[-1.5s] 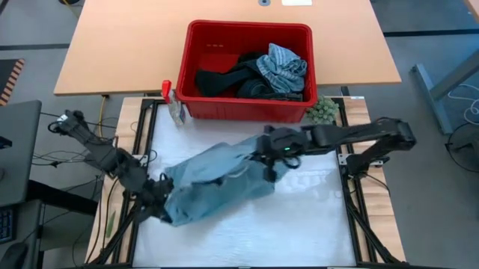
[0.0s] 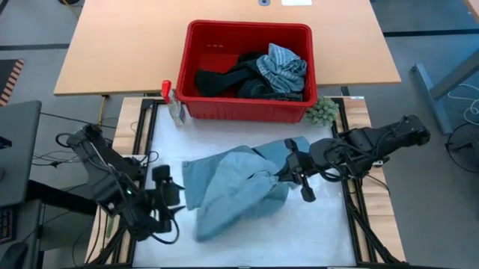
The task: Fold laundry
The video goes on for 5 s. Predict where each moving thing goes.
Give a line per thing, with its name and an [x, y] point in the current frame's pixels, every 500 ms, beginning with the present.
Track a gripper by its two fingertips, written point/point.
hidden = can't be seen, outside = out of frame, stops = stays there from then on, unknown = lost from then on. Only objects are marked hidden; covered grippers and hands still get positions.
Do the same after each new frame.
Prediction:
robot's left gripper: [187, 192]/[188, 207] [212, 190]/[214, 205] [245, 180]/[241, 195] [253, 185]/[248, 200] [253, 188]/[250, 194] [250, 183]/[250, 183] [229, 146]/[229, 146] [223, 142]/[223, 142] [223, 145]/[223, 145] [223, 147]/[223, 147] [224, 155]/[224, 155]
robot's right gripper: [273, 181]/[273, 180] [272, 183]/[272, 182] [253, 195]/[253, 194] [249, 190]/[249, 189] [249, 191]/[249, 190] [255, 186]/[254, 181] [264, 207]/[261, 197] [235, 232]/[230, 223] [231, 239]/[226, 231] [233, 238]/[232, 229] [231, 237]/[231, 229]

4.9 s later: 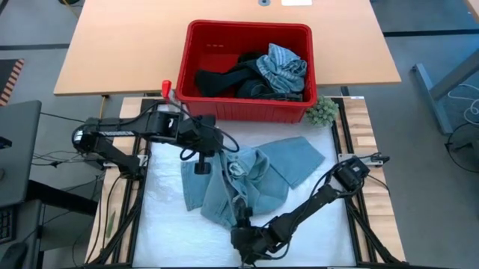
robot's left gripper: [223, 151]/[223, 151] [226, 171]/[226, 171] [226, 174]/[226, 174] [228, 172]/[228, 172] [237, 143]/[237, 143] [239, 130]/[239, 131] [238, 141]/[238, 141] [243, 158]/[243, 158] [244, 165]/[244, 165] [245, 167]/[245, 167] [245, 169]/[245, 169]
robot's right gripper: [231, 236]/[231, 228] [233, 243]/[233, 234] [231, 232]/[233, 226] [242, 224]/[242, 224] [256, 204]/[256, 204] [238, 179]/[238, 178] [237, 152]/[237, 152] [242, 154]/[244, 151] [252, 183]/[255, 172] [276, 240]/[270, 232] [265, 233]/[258, 230]

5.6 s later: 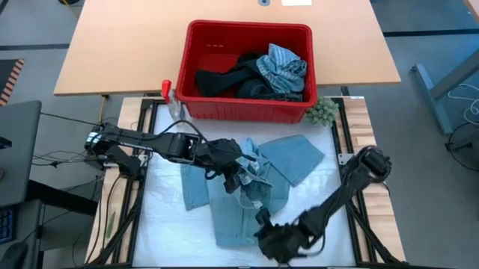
robot's left gripper: [246, 170]/[246, 171] [254, 164]/[254, 164] [253, 170]/[253, 170] [253, 172]/[253, 172] [252, 173]/[252, 173] [254, 177]/[255, 178] [235, 168]/[237, 176] [236, 185]/[235, 200] [247, 185]/[247, 199] [249, 190]/[249, 196] [248, 188]/[248, 188]
robot's right gripper: [253, 234]/[253, 234] [242, 190]/[242, 190] [248, 181]/[249, 179] [246, 181]/[250, 174] [246, 182]/[250, 173] [244, 177]/[246, 174] [248, 185]/[249, 185] [253, 184]/[253, 184] [252, 186]/[252, 186] stops

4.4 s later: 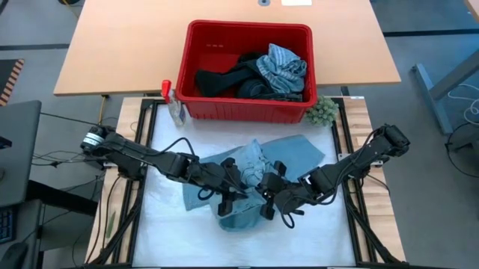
robot's left gripper: [249, 190]/[249, 197] [249, 190]/[249, 190] [242, 194]/[242, 194] [247, 191]/[247, 191] [255, 192]/[255, 192] [258, 186]/[258, 186] [258, 179]/[254, 192] [262, 184]/[255, 201] [267, 180]/[260, 196] [257, 188]/[257, 188] [246, 186]/[244, 190]
robot's right gripper: [252, 186]/[252, 186] [252, 187]/[252, 187] [255, 197]/[256, 192] [257, 202]/[258, 196] [257, 204]/[258, 199] [256, 203]/[257, 199] [259, 209]/[259, 208] [262, 214]/[262, 213] [262, 213]/[262, 212] [267, 207]/[267, 206] [277, 211]/[277, 210]

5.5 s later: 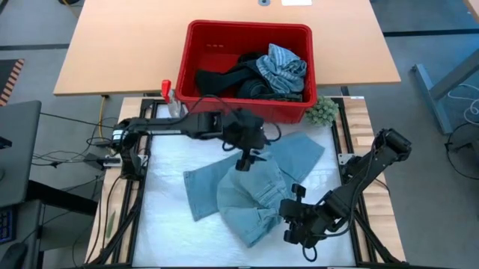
light blue jeans: [253, 187] [253, 187] [252, 187] [250, 189] [248, 194] [251, 199] [251, 199] [251, 199] [251, 198] [251, 197] [251, 194]
robot's left gripper: [271, 146]/[267, 160] [269, 157]/[264, 169] [248, 174]/[247, 175] [221, 160]/[221, 160] [196, 191]/[196, 191] [208, 212]/[206, 219] [237, 180]/[236, 192] [243, 181]/[243, 193] [246, 185]/[245, 196] [245, 193]/[245, 193] [233, 181]/[233, 181]
robot's right gripper: [275, 213]/[276, 212] [270, 212]/[270, 211] [266, 206]/[267, 205] [249, 187]/[249, 186] [262, 194]/[262, 194] [262, 210]/[261, 209] [259, 212]/[258, 211] [258, 209]/[258, 209] [257, 209]/[256, 208] [258, 208]/[257, 207] [243, 192]/[243, 191]

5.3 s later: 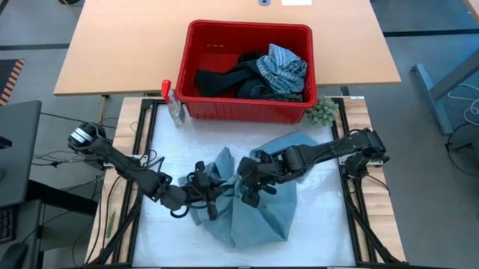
light blue jeans: [251, 193] [251, 192] [250, 190] [250, 188] [250, 187] [248, 185] [240, 177] [234, 176] [233, 176] [231, 158] [228, 134]
robot's left gripper: [233, 184]/[233, 185] [237, 186]/[238, 190] [239, 173]/[243, 183] [240, 165]/[245, 175] [242, 169]/[243, 172] [240, 166]/[240, 167] [200, 156]/[200, 158] [193, 160]/[192, 162] [190, 159]/[189, 161] [179, 142]/[179, 145] [180, 114]/[180, 117]
robot's right gripper: [241, 181]/[242, 180] [240, 179]/[240, 178] [240, 172]/[241, 171] [241, 178]/[242, 177] [243, 179]/[244, 177] [259, 179]/[260, 171] [264, 167]/[266, 152] [233, 176]/[230, 162] [231, 178]/[228, 171] [247, 117]/[247, 116] [246, 67]/[246, 65]

